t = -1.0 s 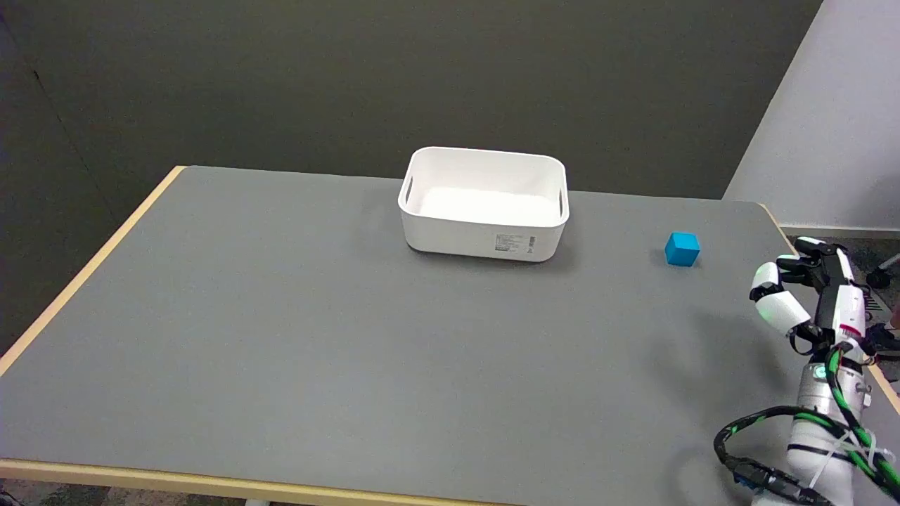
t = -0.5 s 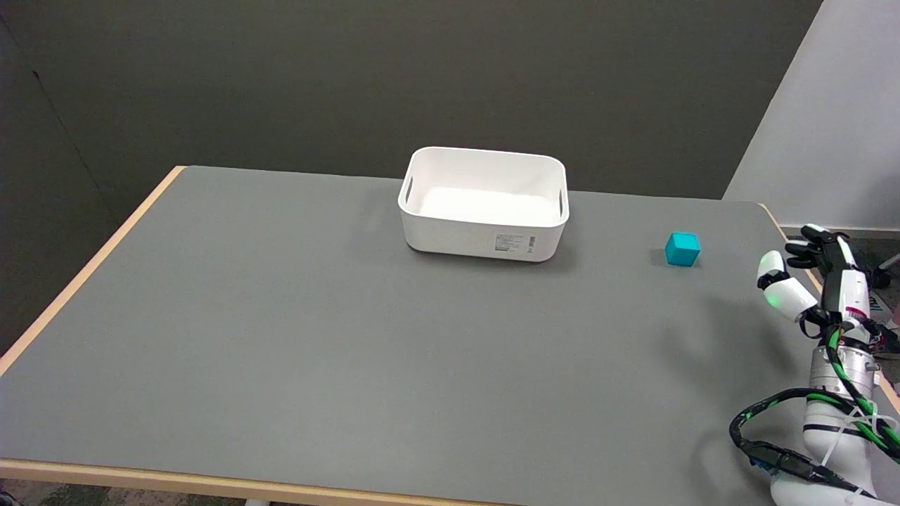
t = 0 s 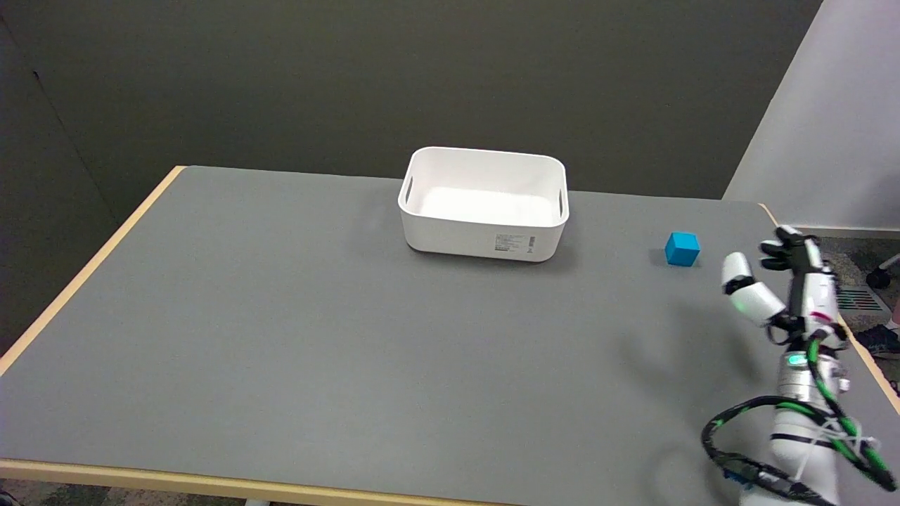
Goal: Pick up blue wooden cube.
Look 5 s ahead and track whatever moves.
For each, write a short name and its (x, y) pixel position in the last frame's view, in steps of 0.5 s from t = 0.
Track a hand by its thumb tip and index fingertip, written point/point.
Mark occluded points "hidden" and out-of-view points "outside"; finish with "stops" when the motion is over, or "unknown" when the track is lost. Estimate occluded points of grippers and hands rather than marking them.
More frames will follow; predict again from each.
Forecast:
blue wooden cube: (682, 249) (682, 249) hidden hidden (682, 249) (682, 249) (682, 249) (682, 249) (681, 249) (676, 246) (672, 233)
white robot hand: (734, 256)/(778, 231) (654, 248)/(707, 224) (617, 232)/(677, 207) (632, 227)/(695, 201) (644, 235)/(704, 210) (651, 232)/(712, 208) (658, 256)/(710, 228) (657, 257)/(705, 228) (654, 250)/(703, 224) (652, 250)/(689, 232) (649, 238)/(686, 218)

